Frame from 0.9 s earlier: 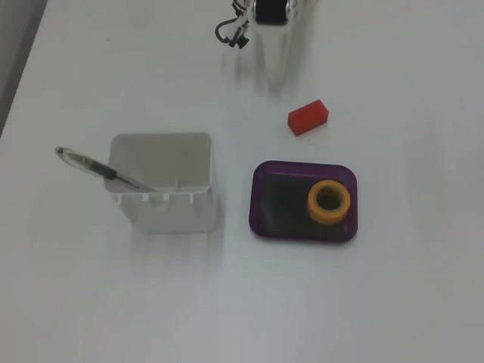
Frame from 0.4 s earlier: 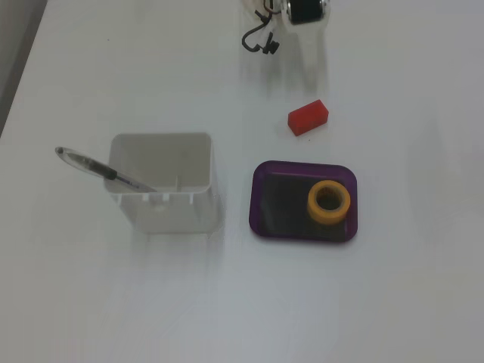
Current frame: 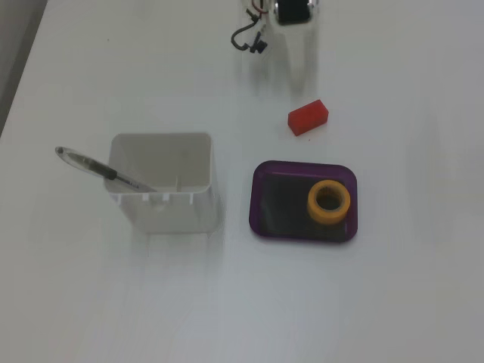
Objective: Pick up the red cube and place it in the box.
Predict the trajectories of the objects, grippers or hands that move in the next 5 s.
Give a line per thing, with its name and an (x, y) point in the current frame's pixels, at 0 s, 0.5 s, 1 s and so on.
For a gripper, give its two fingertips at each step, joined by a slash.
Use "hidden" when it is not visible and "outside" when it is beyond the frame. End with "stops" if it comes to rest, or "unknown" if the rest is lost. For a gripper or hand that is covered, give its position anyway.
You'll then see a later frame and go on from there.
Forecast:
red block: (308, 118) (308, 118) (308, 118) (308, 118) (307, 117) (311, 110) (307, 105) (300, 139) (296, 167) (294, 178) (293, 181)
gripper: (292, 73)/(292, 73) (292, 55)/(293, 58) (307, 80)/(314, 95) (311, 97)/(319, 112) (308, 108)/(316, 123) (307, 105)/(310, 110) (333, 91)/(335, 94) (308, 143)/(307, 148) (303, 166)/(303, 171) (302, 167)/(302, 176) (297, 151)/(296, 161)

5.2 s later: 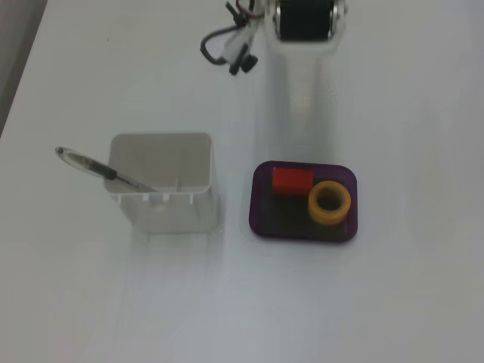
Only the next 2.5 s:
gripper: (300, 120)/(299, 130) (289, 31)/(289, 37) (283, 36)/(282, 43) (284, 71)/(283, 74) (283, 79)/(283, 83) (283, 79)/(283, 79)

